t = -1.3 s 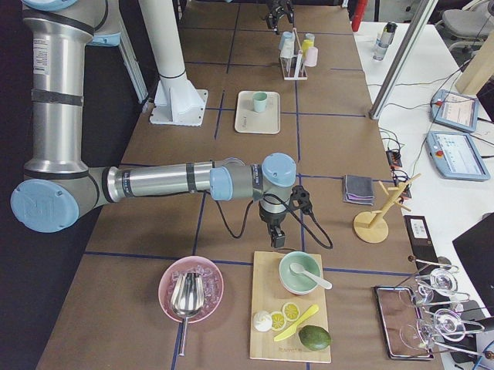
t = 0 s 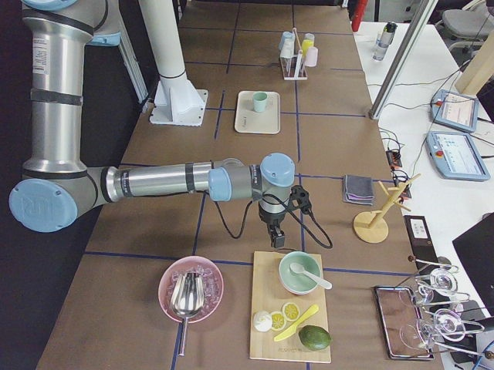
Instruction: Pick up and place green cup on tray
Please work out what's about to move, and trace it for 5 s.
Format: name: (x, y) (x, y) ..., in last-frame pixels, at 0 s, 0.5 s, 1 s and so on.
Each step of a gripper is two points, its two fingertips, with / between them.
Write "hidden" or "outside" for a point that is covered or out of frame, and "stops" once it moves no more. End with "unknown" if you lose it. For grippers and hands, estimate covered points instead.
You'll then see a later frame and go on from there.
robot's left gripper: outside/(290, 1) outside/(279, 1) outside stops
robot's right gripper: (265, 221)/(274, 245) (265, 221)/(274, 244) (263, 221)/(272, 244) (260, 222)/(268, 245) (259, 227)/(266, 253) (253, 238)/(257, 265) (252, 239)/(254, 267) (253, 237)/(255, 265) (254, 237)/(257, 265) (254, 240)/(257, 268) (247, 253)/(247, 281)

